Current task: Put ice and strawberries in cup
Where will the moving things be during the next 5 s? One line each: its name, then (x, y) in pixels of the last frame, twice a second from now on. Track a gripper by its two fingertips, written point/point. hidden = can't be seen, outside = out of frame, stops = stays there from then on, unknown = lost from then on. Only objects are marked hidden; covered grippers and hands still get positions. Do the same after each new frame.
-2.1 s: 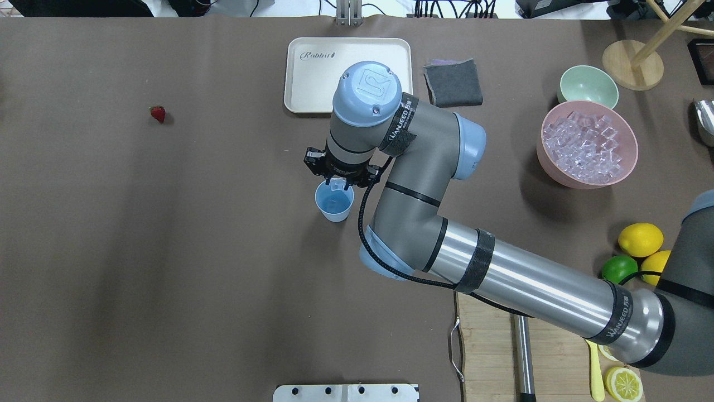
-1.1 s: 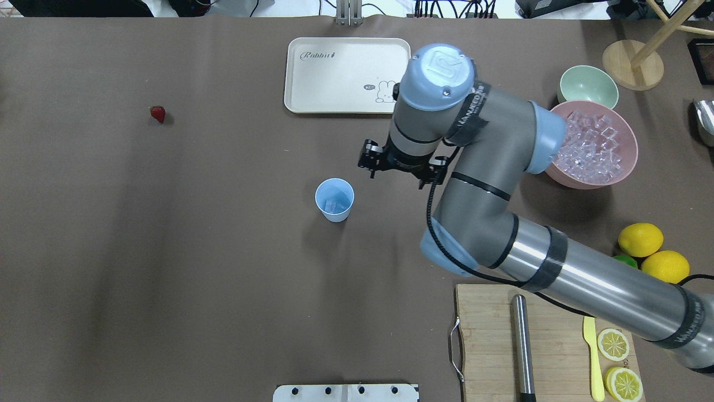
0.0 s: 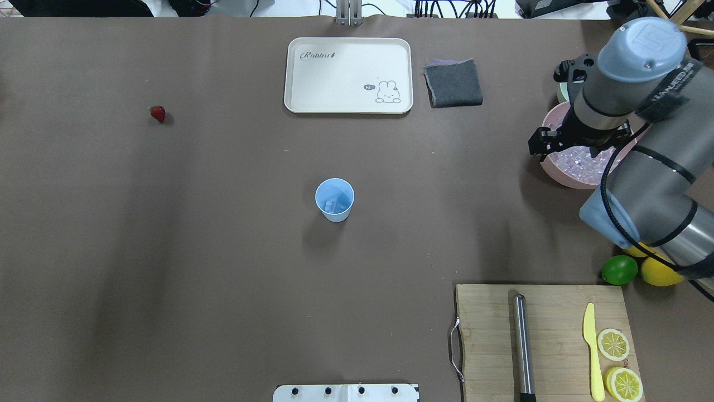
right gripper: (542, 159)/(592, 156) (592, 150)/(636, 140) (585, 153)/(622, 137) (587, 162)/(611, 145) (592, 170)/(602, 154) (597, 170)/(601, 156) (598, 169)/(598, 157) (597, 169)/(595, 157) (596, 169)/(592, 157) stops

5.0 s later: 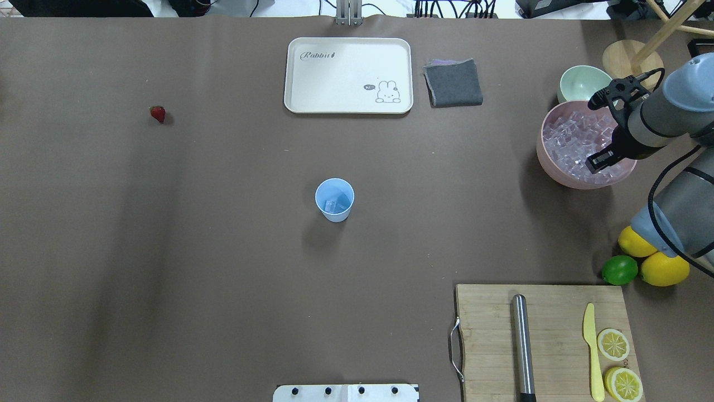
clear ice cube: (592, 166) (592, 166) (592, 166) (590, 161) (556, 150) (475, 174) (403, 202) (359, 206) (346, 196) (338, 189) (336, 194)
right gripper: (594, 173)/(588, 161) (596, 172)/(590, 161) (596, 172)/(590, 160) (594, 165)/(587, 154) (552, 153)/(560, 145) (468, 175)/(483, 172) (395, 201)/(412, 202) (351, 205)/(368, 208) (339, 194)/(354, 198) (331, 187)/(345, 191) (325, 187)/(350, 195)

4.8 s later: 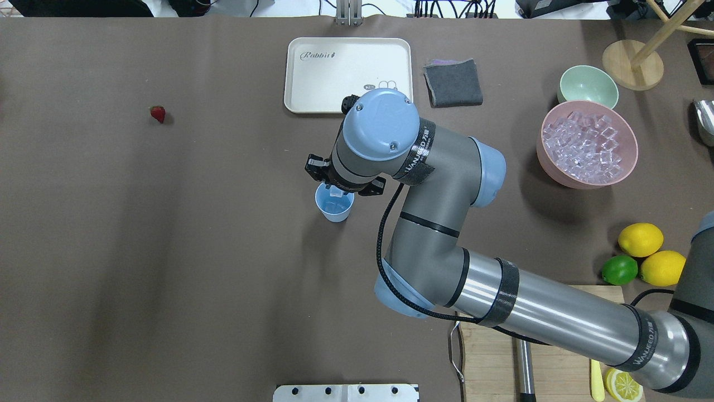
right gripper: (329, 189)/(344, 193) (317, 183)/(362, 198) (365, 181)/(413, 193) (423, 163)/(473, 169) (488, 148)/(539, 149) (573, 142)/(625, 138) (619, 140)/(672, 134) outside outside outside outside
left gripper: outside outside outside outside outside outside outside outside outside (91, 86)/(45, 83) (123, 101)/(79, 99)

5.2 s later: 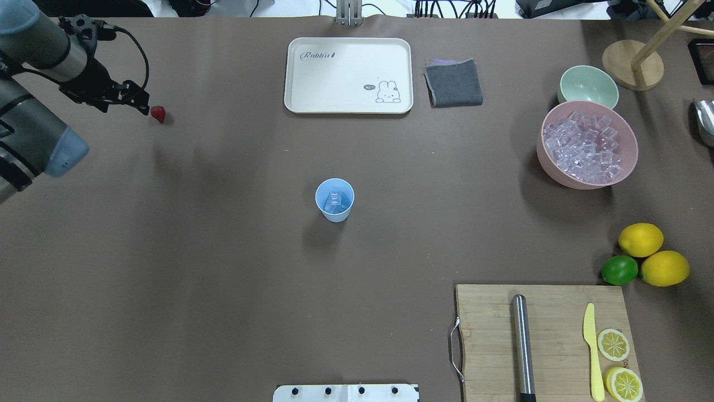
red strawberry: (158, 114) (158, 114) hidden (158, 114) (158, 114) (158, 114) (159, 114) (160, 114) (161, 114) (175, 107) (217, 115)
left gripper: (146, 113)/(105, 111) (158, 127)/(119, 123) (165, 122)/(126, 119) (169, 118)/(130, 115) (169, 117)/(132, 115) (167, 119)/(139, 116) (167, 118)/(146, 116) (167, 116)/(153, 115) (168, 116)/(154, 115) (182, 109)/(168, 108) (223, 117)/(210, 117)

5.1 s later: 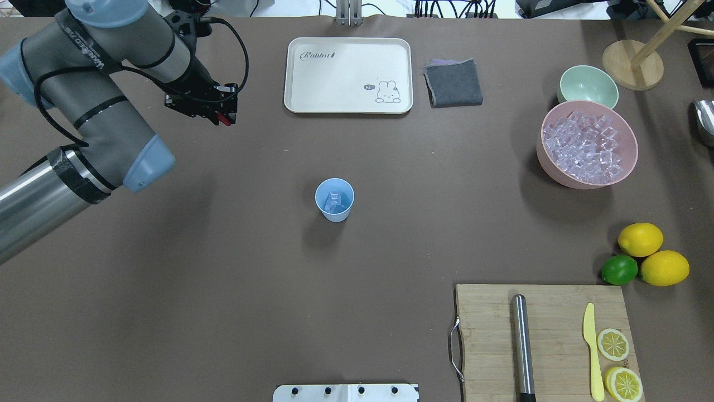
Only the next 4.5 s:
red strawberry: (225, 117) (292, 163) (325, 192) (334, 205) stops
left gripper: (232, 119)/(219, 119) (298, 165)/(285, 165) (331, 193)/(318, 193) (343, 204)/(323, 202) (341, 199)/(307, 197) (306, 175)/(261, 174) (204, 128)/(158, 125) outside outside outside

